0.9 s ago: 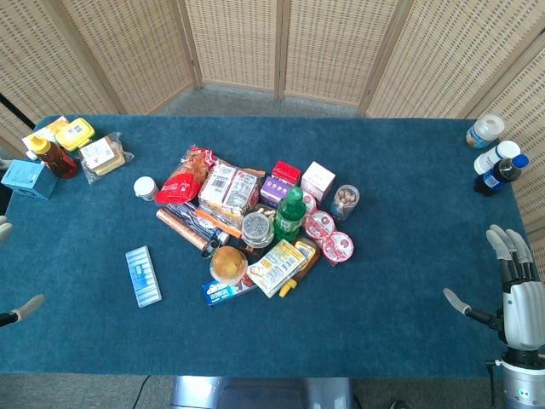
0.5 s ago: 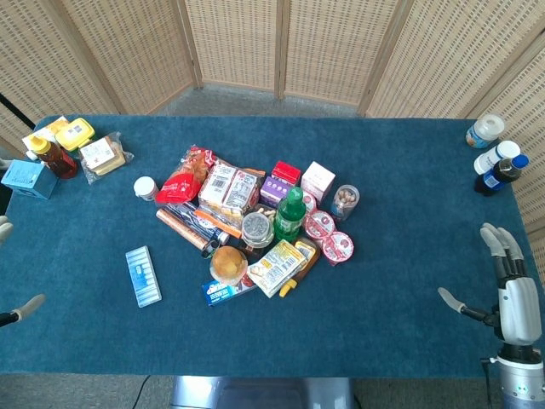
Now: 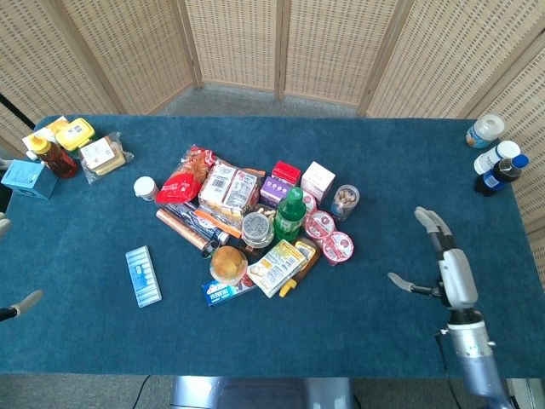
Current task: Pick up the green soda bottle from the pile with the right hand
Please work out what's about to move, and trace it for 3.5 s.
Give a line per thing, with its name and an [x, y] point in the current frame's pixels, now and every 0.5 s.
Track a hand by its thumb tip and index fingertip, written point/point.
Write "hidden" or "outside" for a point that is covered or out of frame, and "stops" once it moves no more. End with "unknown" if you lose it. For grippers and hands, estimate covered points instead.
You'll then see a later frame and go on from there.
yellow and white carton: [277, 268] [277, 268] [277, 268] [277, 268] [277, 268] [277, 278] [276, 289] [275, 297]
left robot hand: [42, 291]/[9, 222] [39, 289]/[4, 219] [33, 286]/[0, 216] [30, 284]/[0, 214] stops
right robot hand: [388, 273]/[416, 212] [347, 254]/[365, 194] [318, 240]/[335, 181] [294, 238]/[307, 179] [279, 235]/[292, 176] [276, 232]/[287, 193] [273, 227]/[286, 200] [273, 222]/[289, 193]

